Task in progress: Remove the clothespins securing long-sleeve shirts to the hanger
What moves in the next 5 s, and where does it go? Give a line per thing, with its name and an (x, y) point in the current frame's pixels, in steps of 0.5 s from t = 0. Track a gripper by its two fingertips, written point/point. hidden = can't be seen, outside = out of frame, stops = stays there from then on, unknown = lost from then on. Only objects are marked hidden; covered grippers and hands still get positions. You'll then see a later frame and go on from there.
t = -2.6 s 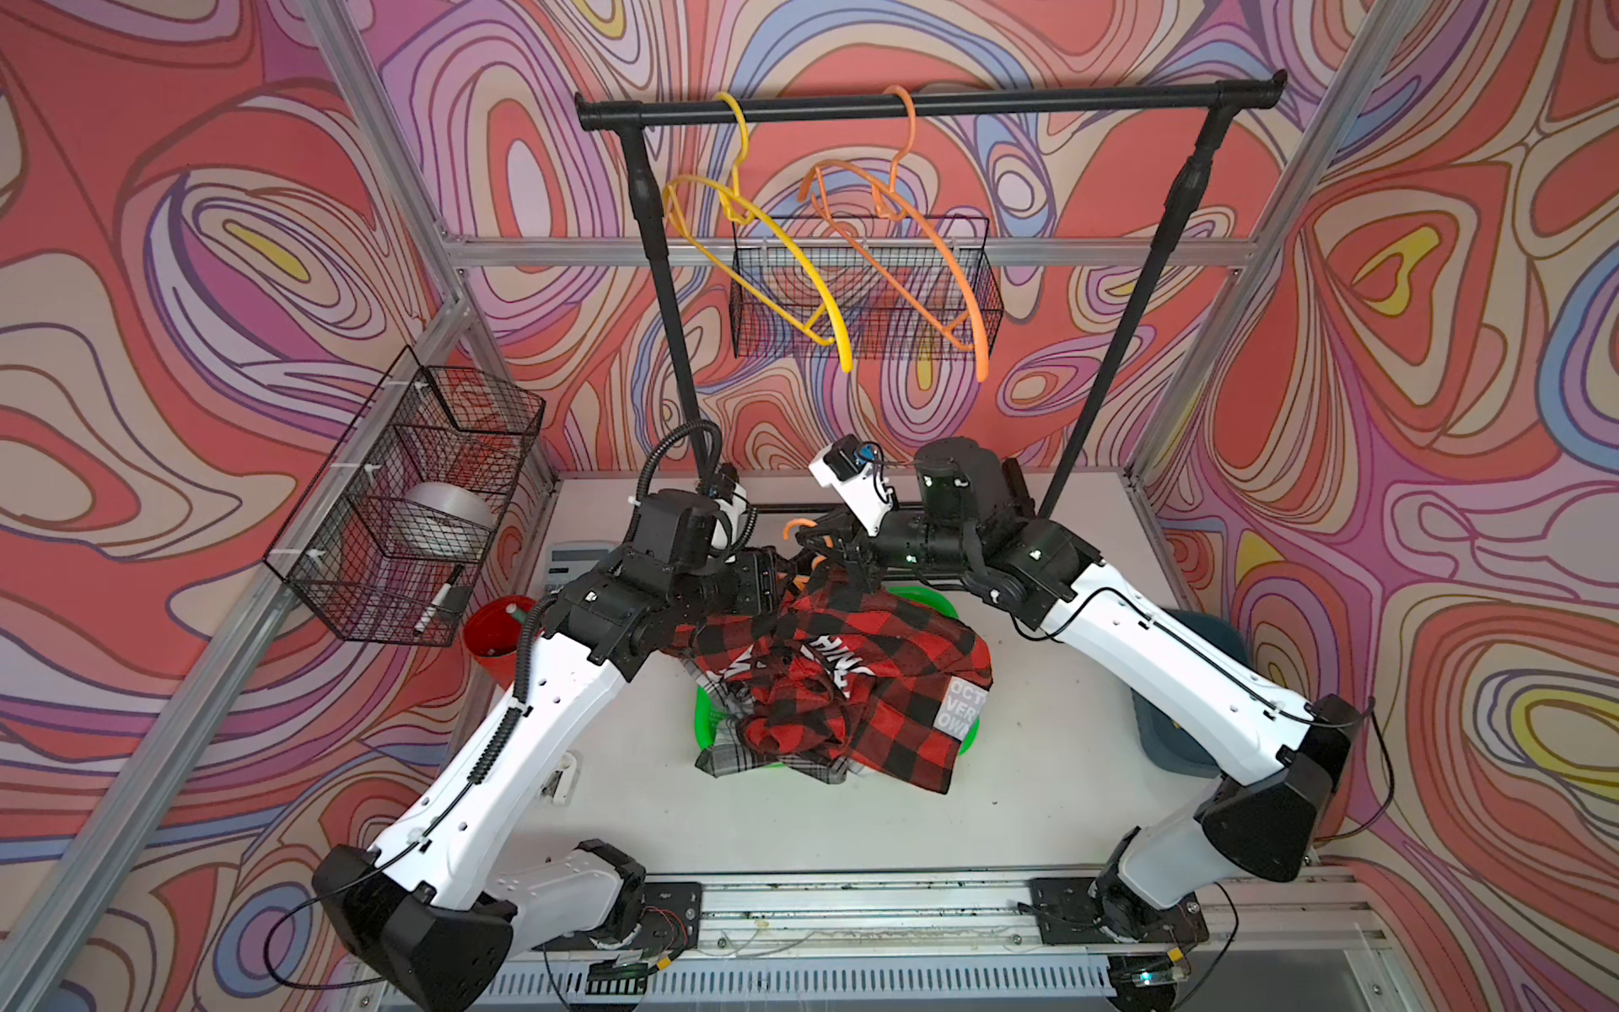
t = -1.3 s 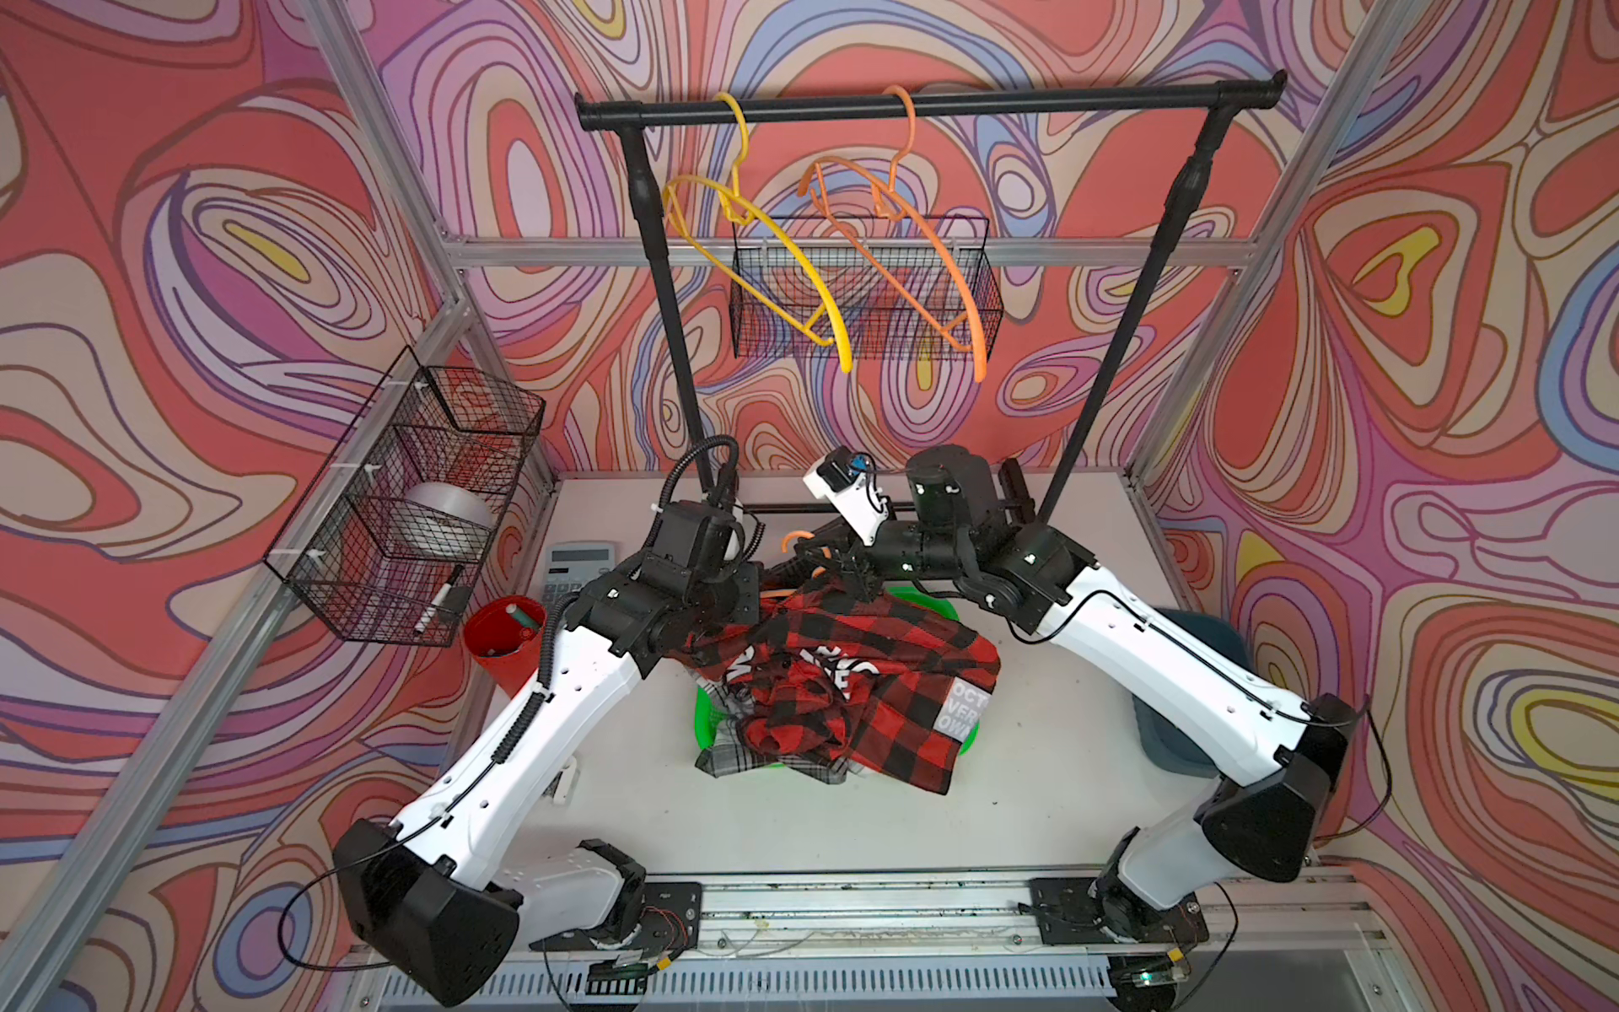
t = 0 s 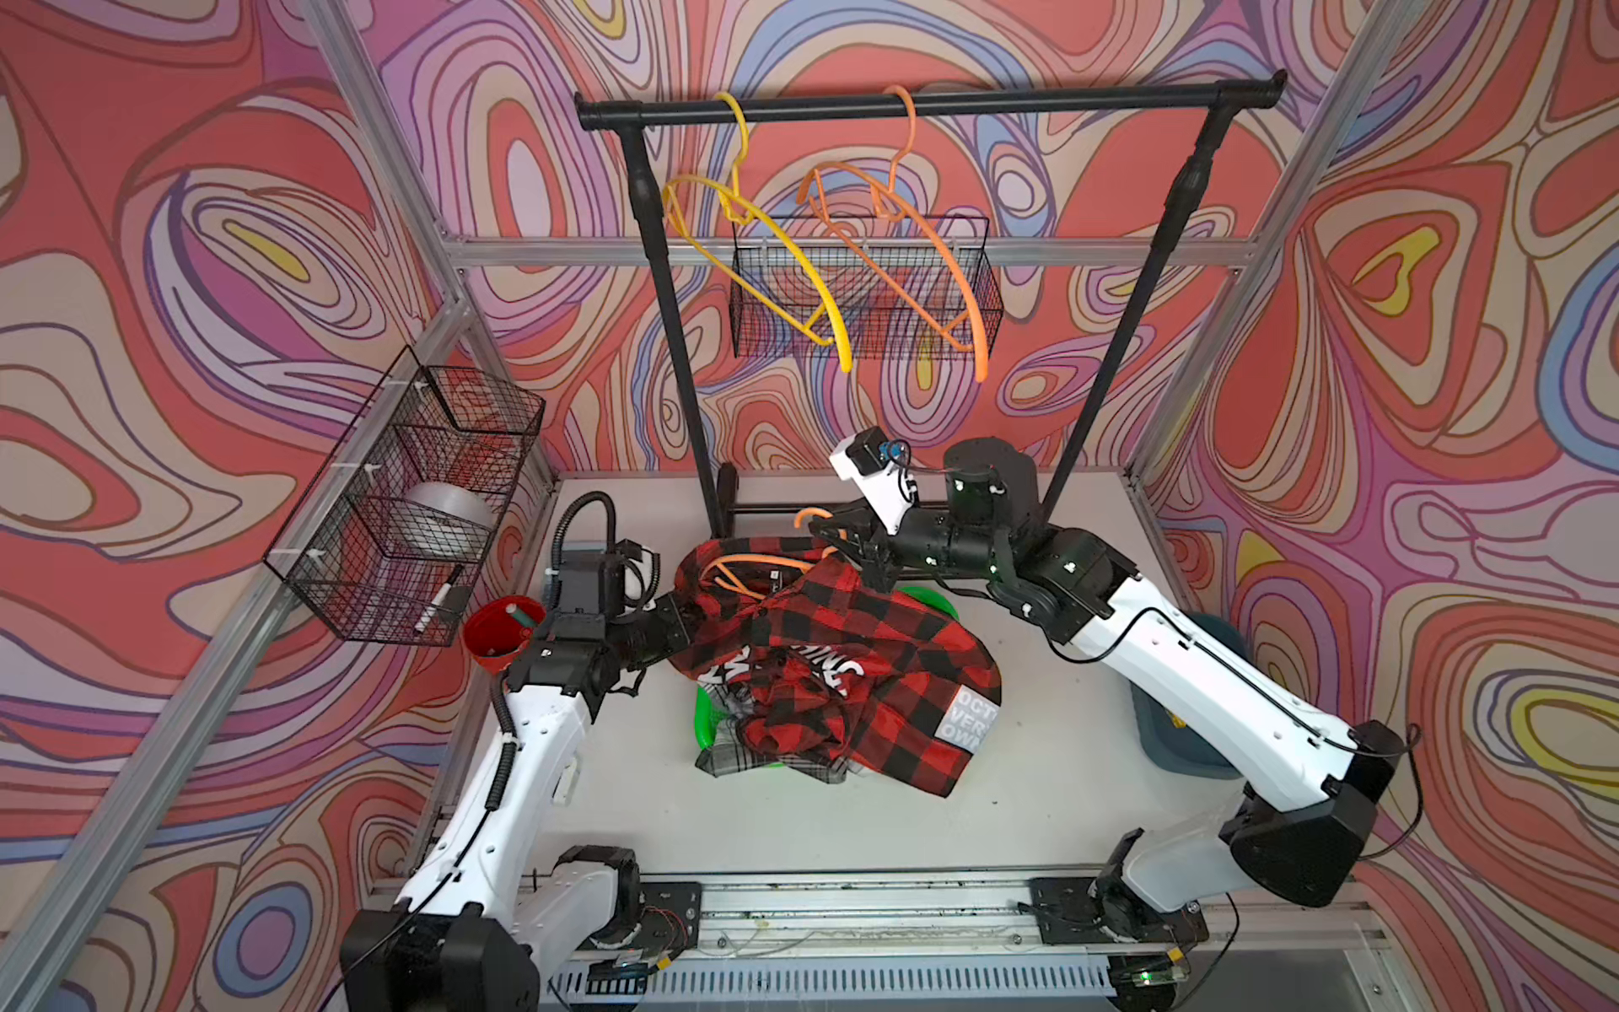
robot's left gripper: (702, 619)/(703, 618) (690, 596)/(698, 591) (607, 576)/(648, 560) (619, 584)/(649, 571) (688, 577)/(718, 570) (689, 590)/(714, 586) (706, 591)/(707, 591) (689, 595)/(690, 595) (746, 626)/(748, 625) (702, 579)/(745, 566) (724, 569)/(749, 541)
robot's right gripper: (812, 527)/(814, 523) (820, 525)/(823, 522) (831, 497)/(833, 494) (831, 515)/(833, 512) (826, 520)/(829, 518) (822, 523)/(825, 520) (820, 524)/(822, 521) (827, 521)/(829, 518) (828, 503)/(830, 501) (815, 511)/(818, 509) (784, 533)/(786, 530)

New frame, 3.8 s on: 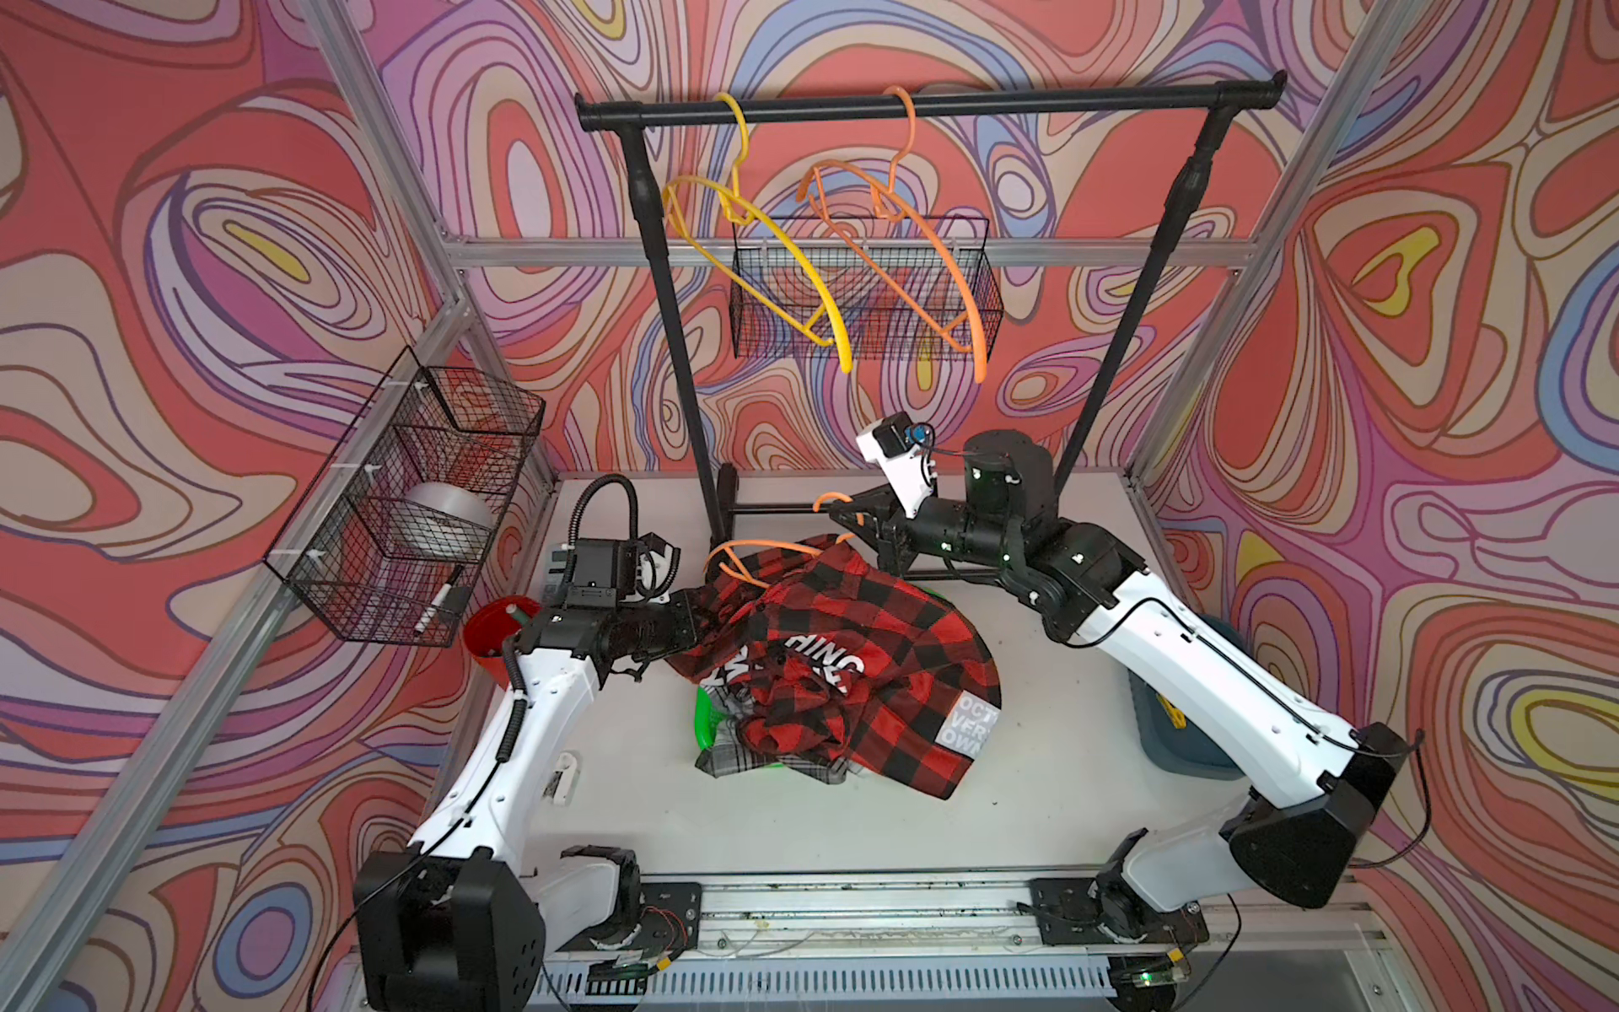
orange plastic hanger: (802, 559) (792, 568) (782, 577) (771, 583) (747, 586) (698, 567) (678, 537) (669, 517) (680, 518) stops
red and black plaid shirt: (842, 663) (838, 668) (833, 673) (827, 676) (811, 676) (796, 669) stops
robot's left gripper: (710, 621)/(711, 620) (715, 615)/(759, 606) (724, 585)/(753, 559) (727, 549)/(746, 524) (723, 522)/(724, 520) (667, 504)/(667, 502) (621, 459)/(620, 457) (606, 452)/(604, 450) (608, 457)/(606, 455) stops
robot's right gripper: (831, 511)/(834, 508) (823, 509)/(826, 507) (798, 522)/(801, 519) (771, 542)/(774, 538) (751, 577)/(775, 539) (764, 608)/(793, 576) (815, 651)/(846, 631) (838, 603)/(868, 574) (803, 576)/(826, 540) (776, 558)/(795, 522) (768, 551)/(771, 543)

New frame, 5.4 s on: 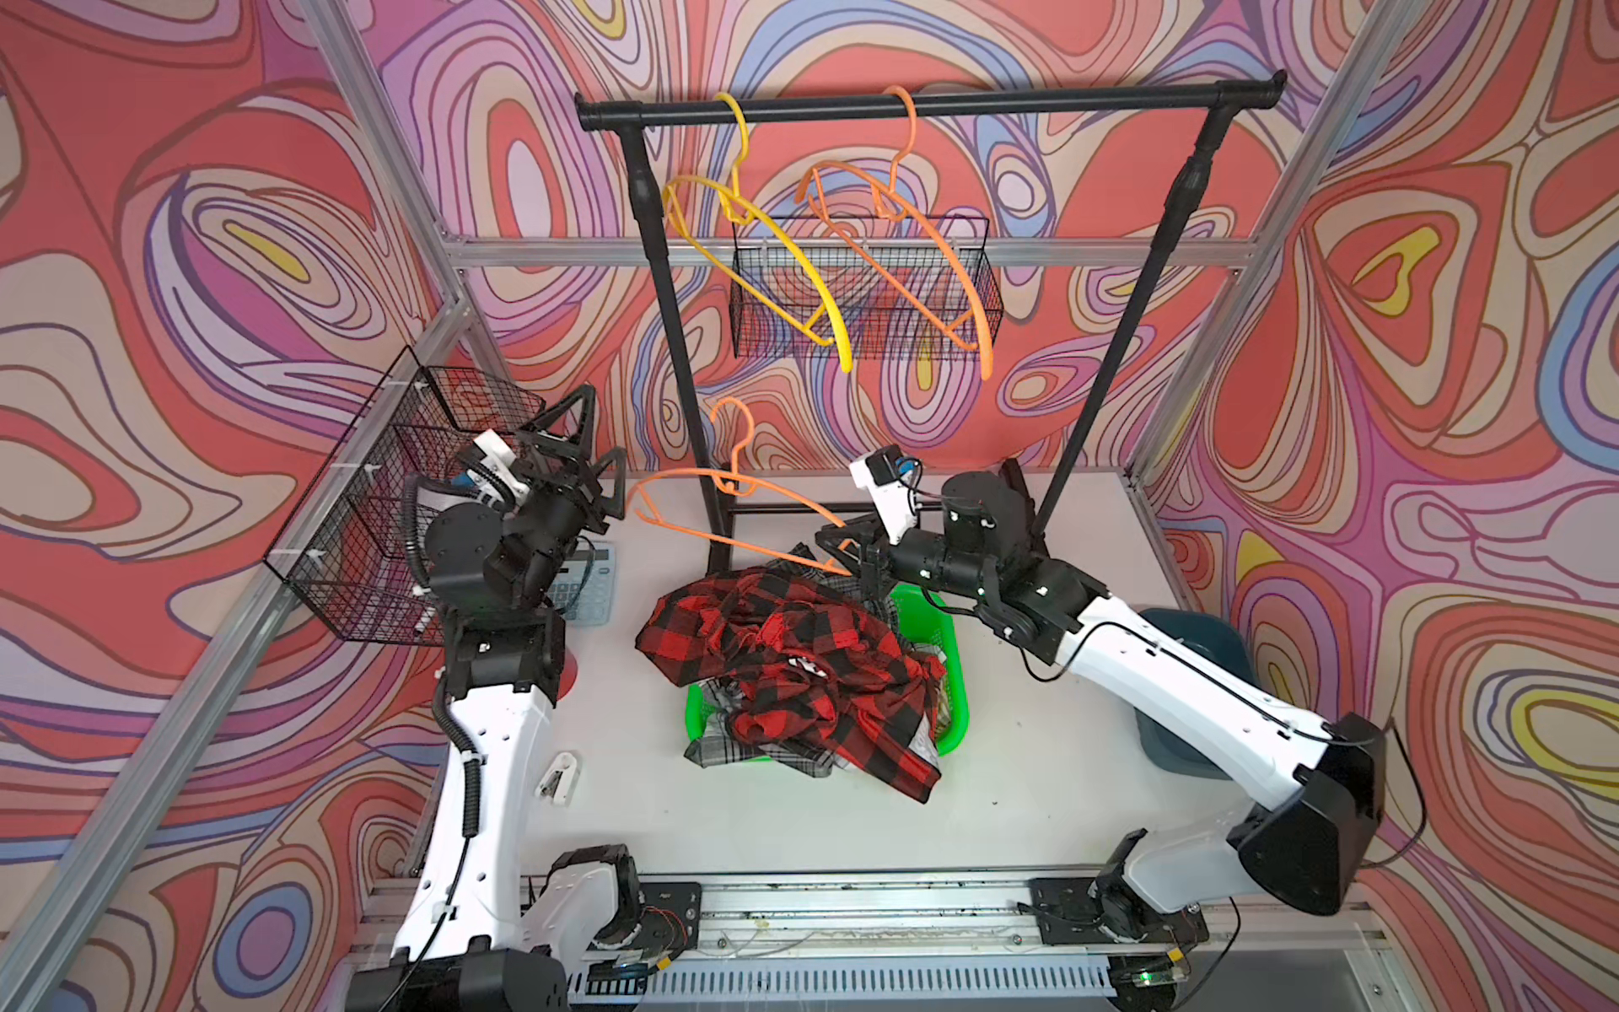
orange plastic hanger: (741, 506) (954, 514) (1030, 381) (1084, 257) (1081, 215) (1073, 208) (1066, 228) (1062, 240) stops
red and black plaid shirt: (797, 670) (797, 670) (797, 670) (797, 670) (797, 670) (797, 670) (797, 670) (801, 671) (813, 674) (825, 684) (831, 694)
robot's left gripper: (622, 451)/(595, 398) (577, 416)/(600, 376) (553, 427)/(598, 394) (556, 448)/(603, 414) (562, 461)/(608, 426) (562, 485)/(608, 446) (596, 554)/(643, 513) (654, 640)/(688, 595) (712, 587)/(712, 586) (813, 618)/(813, 617) (809, 681)/(810, 680)
robot's right gripper: (814, 537)/(819, 533) (991, 553)/(999, 552) (1098, 451)/(1109, 451) (1117, 326)/(1129, 324) (1115, 284)/(1127, 282) (1090, 292)/(1101, 290) (1035, 365)/(1097, 359) (910, 550)/(953, 540) (810, 614)/(845, 607) (807, 643)/(845, 640) (823, 662)/(863, 667)

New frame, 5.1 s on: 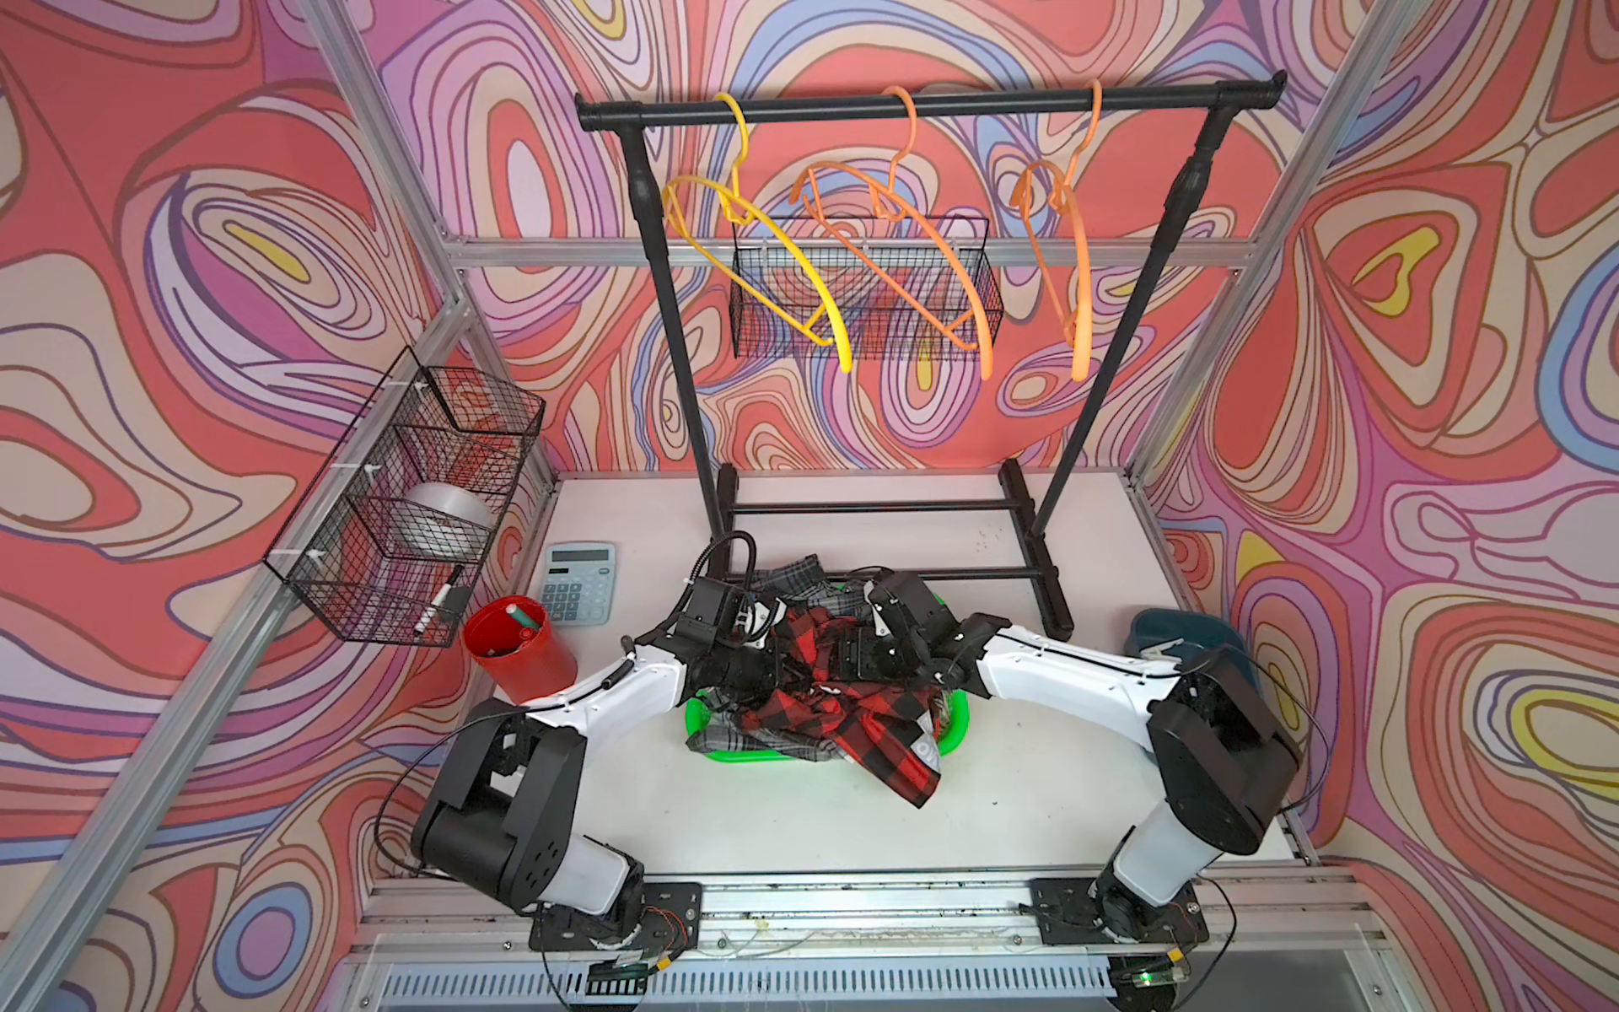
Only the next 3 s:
red and black plaid shirt: (832, 696) (822, 696) (818, 689) (810, 681) stops
robot's left gripper: (809, 684)/(809, 683) (784, 680)/(815, 673) (768, 658)/(812, 648) (683, 582)/(748, 582) (576, 579)/(652, 566) (573, 623)/(640, 608) (587, 608)/(653, 601)
robot's right gripper: (828, 657)/(871, 662) (832, 599)/(876, 599) (822, 644)/(867, 644) (834, 625)/(884, 626) (931, 525)/(992, 523) (1025, 578)/(1087, 584) (1016, 600)/(1072, 602)

